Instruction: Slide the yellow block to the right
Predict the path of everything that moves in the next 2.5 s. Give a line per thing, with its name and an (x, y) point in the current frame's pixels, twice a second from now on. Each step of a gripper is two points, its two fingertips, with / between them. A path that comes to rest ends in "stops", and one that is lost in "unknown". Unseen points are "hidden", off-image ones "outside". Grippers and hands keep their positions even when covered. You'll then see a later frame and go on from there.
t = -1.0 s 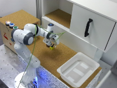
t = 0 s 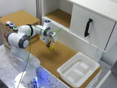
yellow block: (52, 48) (52, 48) (52, 48) (52, 48) (53, 49) (54, 49)
gripper: (53, 42)/(49, 40) (51, 41)/(47, 39) (50, 41)/(49, 40) (50, 43)/(50, 43) (52, 45)/(52, 45) (55, 47)/(55, 47)

